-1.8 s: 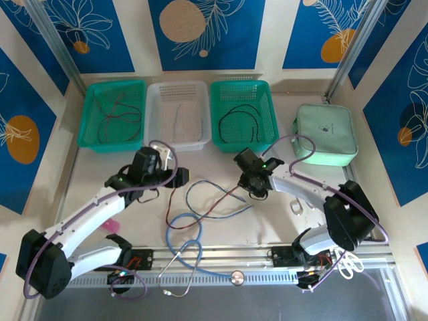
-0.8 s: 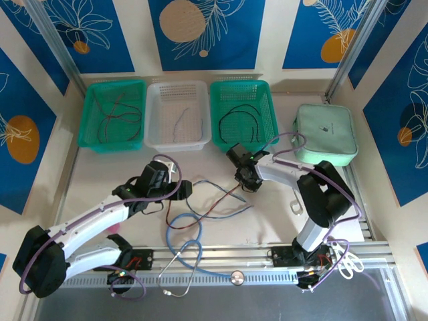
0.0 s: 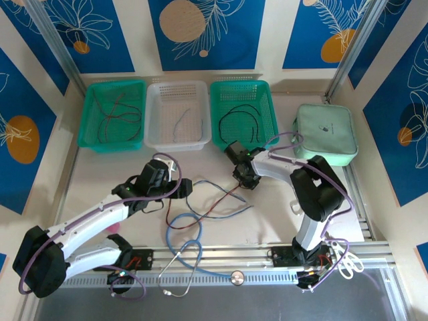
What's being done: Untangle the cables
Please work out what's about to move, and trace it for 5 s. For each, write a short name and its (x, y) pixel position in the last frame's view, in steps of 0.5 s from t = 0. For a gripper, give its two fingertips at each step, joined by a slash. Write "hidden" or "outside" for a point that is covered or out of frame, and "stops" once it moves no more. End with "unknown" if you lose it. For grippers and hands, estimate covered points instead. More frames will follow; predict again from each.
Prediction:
red wire: (198, 210) (198, 210) (198, 210) (198, 210) (199, 209) (200, 206) (199, 197) (199, 188) (203, 182) (207, 176) (212, 158)
black wire: (198, 210) (198, 210) (198, 210) (198, 210) (198, 209) (199, 204) (198, 195) (198, 186) (202, 180) (206, 174) (212, 157)
twisted blue and black wire pair: (215, 201) (215, 201) (215, 201) (215, 201) (214, 201) (213, 203) (212, 206) (210, 208) (212, 208) stops
robot's left gripper: (175, 185)/(190, 185) (175, 185)/(190, 185) (174, 186)/(189, 186) (173, 185)/(188, 185) (166, 179)/(183, 182) (182, 175)/(198, 176) (201, 160)/(214, 159) (209, 156)/(219, 153) (212, 155)/(221, 152) (218, 152)/(224, 149) (208, 129)/(211, 126)
robot's right gripper: (245, 179)/(249, 181) (247, 176)/(251, 179) (247, 179)/(251, 182) (246, 181)/(250, 184) (248, 183)/(248, 183) (243, 168)/(243, 168) (235, 147)/(235, 147) (224, 139)/(224, 139) (219, 134)/(219, 134) (220, 126)/(220, 126) (220, 105)/(220, 105)

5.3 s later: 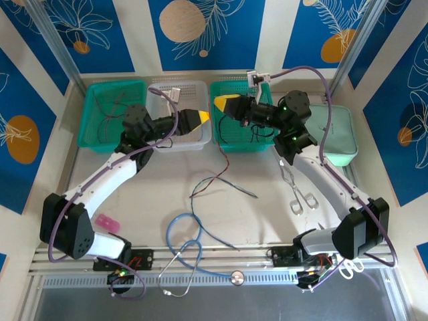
red wire: (216, 149) (215, 148) (215, 148) (215, 148) (217, 147) (214, 137) (183, 115) (132, 134) (102, 122) (141, 136) (148, 138)
black wire: (216, 148) (216, 148) (216, 148) (216, 148) (222, 149) (237, 138) (234, 118) (162, 143) (120, 137) (159, 165) (163, 164)
robot's left gripper: (207, 117)/(208, 115) (199, 116)/(204, 116) (200, 116)/(205, 117) (207, 114)/(211, 115) (210, 110)/(210, 110) (186, 98)/(186, 98) (136, 90)/(136, 90) (81, 97)/(82, 97) (88, 91)/(88, 91) (108, 94)/(108, 94) (115, 99)/(115, 99)
robot's right gripper: (216, 99)/(216, 99) (218, 97)/(218, 97) (218, 97)/(218, 97) (217, 99)/(217, 99) (227, 101)/(227, 101) (270, 98)/(270, 98) (320, 93)/(320, 93) (361, 100)/(361, 100) (320, 100)/(326, 103) (220, 134)/(232, 144) (168, 125)/(182, 138)

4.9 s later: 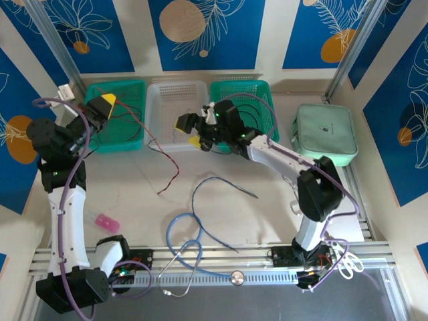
red wire: (148, 136) (146, 146) (144, 147) (152, 127) (168, 111) (174, 109) (148, 127) (129, 140) (132, 140) (133, 142) (136, 145)
black wire: (165, 163) (156, 169) (151, 166) (171, 134) (223, 106) (279, 103) (328, 116) (335, 114) (295, 80) (257, 86) (240, 114)
robot's left gripper: (113, 96)/(113, 96) (122, 107)/(122, 107) (123, 109)/(123, 109) (117, 97)/(117, 97) (110, 93)/(110, 93) (103, 102)/(103, 102) (91, 105)/(91, 104) (90, 106)/(90, 106) (92, 109)/(92, 109) (94, 113)/(93, 113) (97, 118)/(97, 117)
robot's right gripper: (175, 127)/(189, 140) (145, 143)/(158, 157) (144, 150)/(145, 151) (153, 127)/(153, 127) (223, 90)/(223, 90) (301, 94)/(301, 94) (342, 113)/(342, 113) (342, 109)/(342, 109) (298, 64)/(298, 65) (258, 63)/(258, 63) (237, 124)/(237, 124)

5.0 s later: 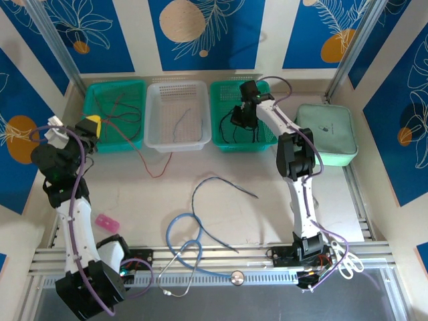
red wire: (136, 145) (136, 147) (136, 141) (133, 101) (119, 65) (91, 62) (101, 84) (112, 105) (114, 110) stops
robot's left gripper: (97, 118)/(97, 117) (100, 121)/(100, 121) (106, 109)/(106, 109) (107, 61)/(107, 61) (86, 12)/(86, 12) (61, 30)/(61, 30) (86, 74)/(86, 74) (104, 99)/(104, 99) (130, 131)/(131, 130) (112, 113)/(125, 103) (120, 123)/(137, 115)
robot's right gripper: (237, 124)/(237, 124) (230, 124)/(241, 127) (240, 106)/(253, 112) (237, 109)/(249, 115) (244, 100)/(257, 106) (246, 101)/(259, 107) (247, 105)/(260, 111) (248, 123)/(260, 129) (249, 126)/(261, 132) (254, 141)/(268, 151) (252, 182)/(268, 193)

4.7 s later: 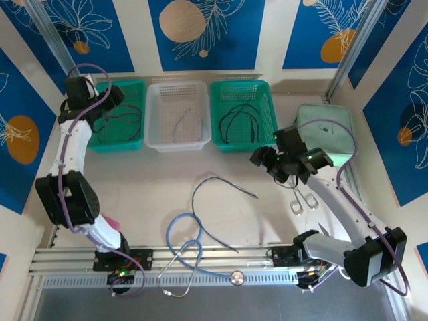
twisted blue and black wire pair: (215, 208) (215, 208) (215, 208) (214, 209) (213, 209) (217, 196) (223, 173) (226, 141) (225, 133) (225, 142) (228, 149)
robot's left gripper: (105, 104)/(120, 94) (137, 145)/(154, 139) (157, 167)/(173, 162) (158, 167)/(175, 163) (157, 169)/(173, 165) (157, 166)/(173, 163) (169, 150)/(184, 147) (178, 133)/(189, 133) (181, 127)/(191, 129) (206, 121)/(211, 123) (219, 126)/(221, 128)
robot's right gripper: (255, 160)/(271, 171) (250, 187)/(264, 199) (245, 187)/(256, 200) (248, 186)/(253, 197) (252, 193)/(252, 193) (256, 157)/(256, 157) (253, 113)/(253, 113) (241, 83)/(241, 83) (235, 89)/(235, 89) (227, 104)/(227, 104) (222, 111)/(222, 111)

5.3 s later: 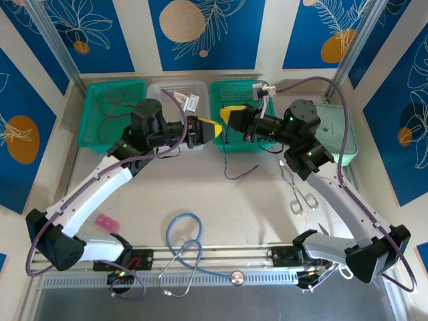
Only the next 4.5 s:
robot's left gripper: (219, 126)/(222, 128) (218, 126)/(221, 128) (220, 126)/(222, 128) (223, 125)/(223, 125) (222, 125)/(223, 125) (222, 125)/(223, 125) (219, 123)/(223, 126) (213, 113)/(219, 118) (214, 109)/(220, 113) (216, 110)/(216, 110)

